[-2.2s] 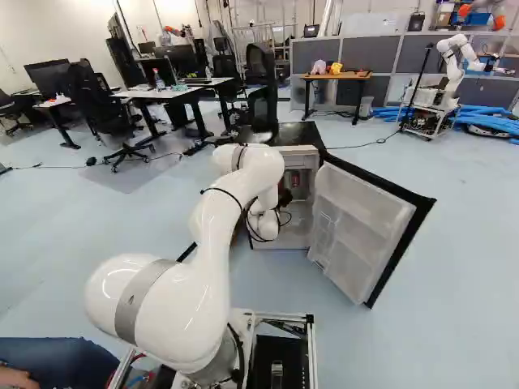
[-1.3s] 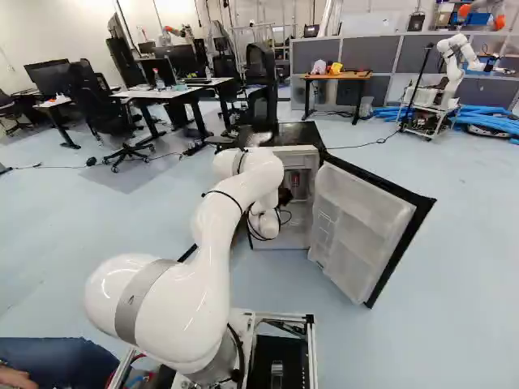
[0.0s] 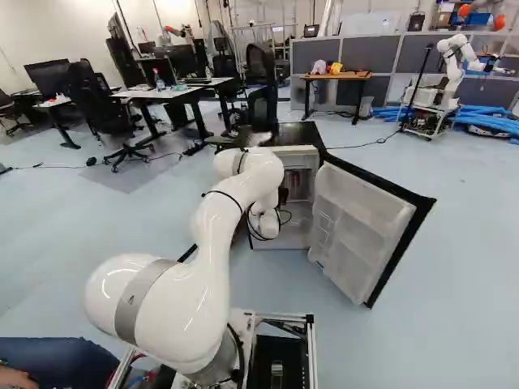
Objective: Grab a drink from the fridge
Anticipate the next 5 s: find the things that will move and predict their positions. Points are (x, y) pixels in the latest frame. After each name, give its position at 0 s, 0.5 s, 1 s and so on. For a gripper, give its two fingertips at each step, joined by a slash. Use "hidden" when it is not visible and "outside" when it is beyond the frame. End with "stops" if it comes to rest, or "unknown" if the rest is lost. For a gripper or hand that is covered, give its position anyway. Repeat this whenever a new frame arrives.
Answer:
black robot gripper: (268, 188)/(285, 188) (268, 188)/(285, 188) (268, 188)/(285, 188) (268, 187)/(285, 187) (268, 185)/(285, 185) (269, 184)/(285, 184) (270, 183)/(286, 183) (271, 182)/(286, 182) stops

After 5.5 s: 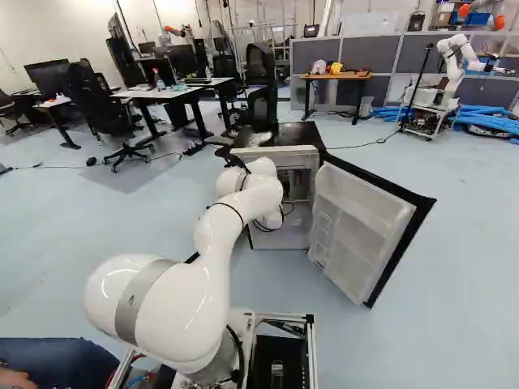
red drink can: (279, 177) (279, 177) (279, 177) hidden hidden hidden (274, 182) (273, 183) (271, 185) (269, 187) (267, 190)
black robot gripper: (275, 178)/(284, 178) (275, 178)/(284, 178) (275, 178)/(284, 178) (274, 179)/(283, 179) (274, 179)/(283, 179) (273, 180)/(282, 180) (271, 182)/(280, 182) (268, 184)/(278, 184) (266, 186)/(276, 186) (264, 188)/(274, 188) (262, 191)/(272, 191)

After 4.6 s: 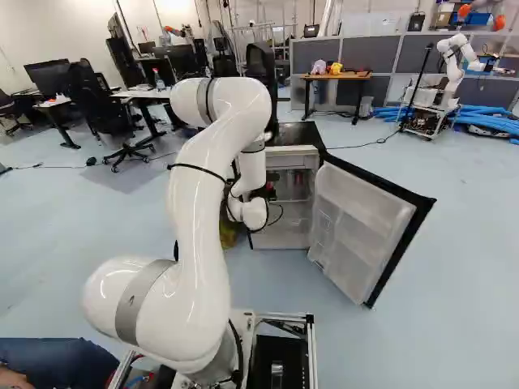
red drink can: (268, 188) (266, 191) (264, 190) (263, 185) (263, 179) (262, 171) (261, 163) (259, 155) (259, 145) (257, 134) (254, 126)
black robot gripper: (264, 189)/(274, 189) (261, 191)/(272, 191) (259, 191)/(270, 191) (257, 187)/(270, 187) (257, 181)/(269, 181) (256, 173)/(269, 173) (254, 165)/(268, 165) (253, 156)/(267, 156) (252, 147)/(266, 147) (250, 136)/(264, 136) (248, 128)/(261, 128)

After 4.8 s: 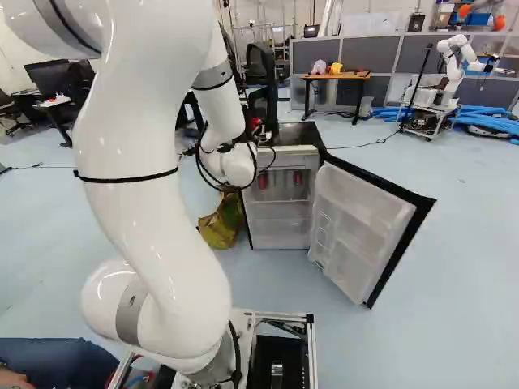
black robot gripper: (249, 129)/(262, 129) (247, 126)/(259, 126) (247, 125)/(259, 125) (250, 126)/(261, 126) (251, 126)/(262, 126) (247, 126)/(266, 126) (246, 127)/(267, 127) (245, 127)/(268, 127) (247, 127)/(272, 127) (250, 127)/(277, 127) (259, 130)/(288, 130)

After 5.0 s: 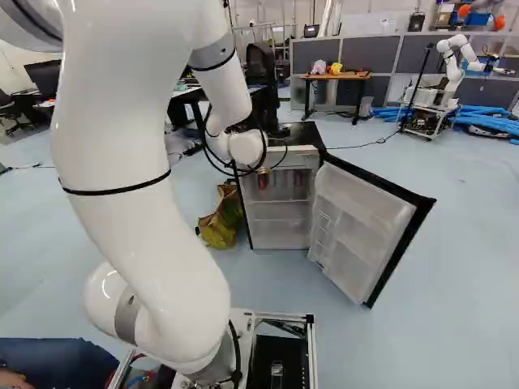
metal-framed mobile robot base: hidden (513, 176) (497, 179) (481, 180) (460, 178) (431, 172) (410, 167) (400, 164) (391, 160) (387, 159) (387, 159)
black robot gripper: (259, 130)/(288, 130) (274, 131)/(302, 133) (290, 139)/(316, 143) (306, 143)/(329, 149) (324, 146)/(342, 152) (340, 147)/(355, 153) (355, 149)/(368, 154) (367, 151)/(380, 155) (379, 153)/(393, 156) (389, 154)/(404, 156) (397, 154)/(412, 157)

